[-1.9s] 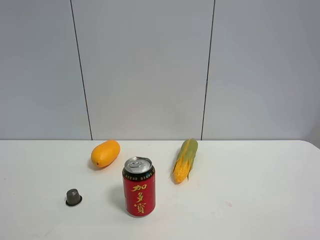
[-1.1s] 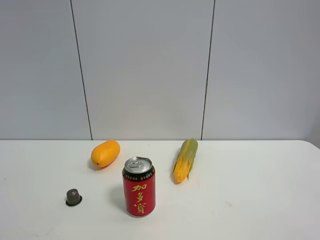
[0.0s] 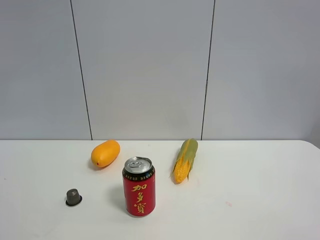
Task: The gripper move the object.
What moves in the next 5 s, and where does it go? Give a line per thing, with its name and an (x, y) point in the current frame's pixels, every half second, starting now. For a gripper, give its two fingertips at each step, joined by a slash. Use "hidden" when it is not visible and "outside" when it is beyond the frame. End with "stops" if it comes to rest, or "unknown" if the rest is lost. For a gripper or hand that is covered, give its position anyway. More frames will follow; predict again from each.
orange mango: (106, 153) (106, 153) (106, 153) (106, 153) (106, 153) (106, 153) (106, 153) (105, 153) (107, 147) (132, 86) (191, 88)
black gripper: outside outside (45, 95)/(87, 93) (86, 130)/(121, 133) (95, 140)/(127, 145) (90, 143)/(121, 150) (89, 146)/(119, 153) (93, 156)/(121, 164) (95, 150)/(118, 158) (116, 89)/(148, 96) (172, 92)/(212, 101)

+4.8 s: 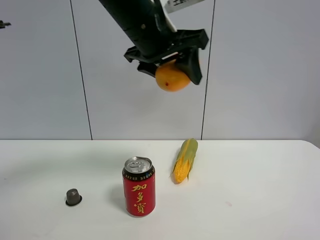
orange mango: (177, 72) (221, 123) (226, 161) (218, 188) (216, 190) stops
black gripper: (158, 79)/(198, 84) (203, 121)/(242, 138) (211, 160)/(241, 179) (206, 188)/(228, 209) (201, 186)/(231, 213) (205, 169)/(242, 195) (176, 112)/(212, 132) (101, 76)/(133, 91) outside outside outside

